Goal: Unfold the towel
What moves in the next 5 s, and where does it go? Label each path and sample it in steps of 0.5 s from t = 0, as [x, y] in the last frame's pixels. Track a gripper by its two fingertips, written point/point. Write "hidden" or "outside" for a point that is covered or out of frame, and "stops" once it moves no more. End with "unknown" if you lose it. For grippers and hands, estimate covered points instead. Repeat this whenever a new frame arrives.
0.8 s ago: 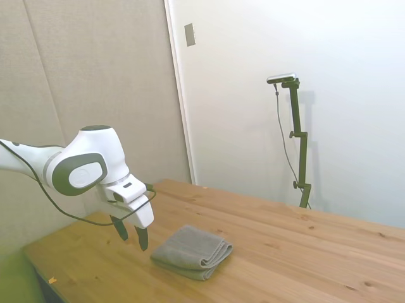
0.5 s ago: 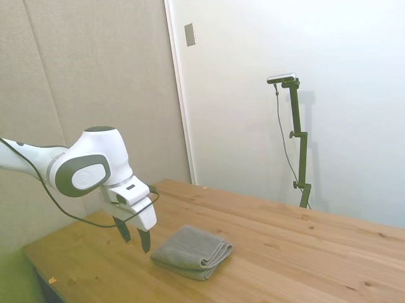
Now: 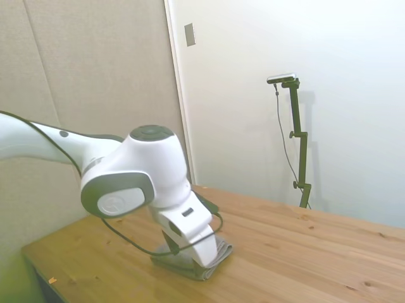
gray towel: [192, 252] [192, 252] [192, 252] [192, 252] [192, 252] [191, 252] [188, 246] [182, 244] [177, 243] [174, 244] [172, 246]
gripper: [202, 275]/[181, 254] [218, 277]/[195, 256] [207, 270]/[184, 250] [208, 269]/[187, 251] [205, 263]/[194, 253] [195, 245]/[195, 244] [174, 215]/[174, 215] [149, 216]/[149, 216] [134, 214]/[134, 214] [126, 214]/[126, 214] [124, 216]/[124, 216]

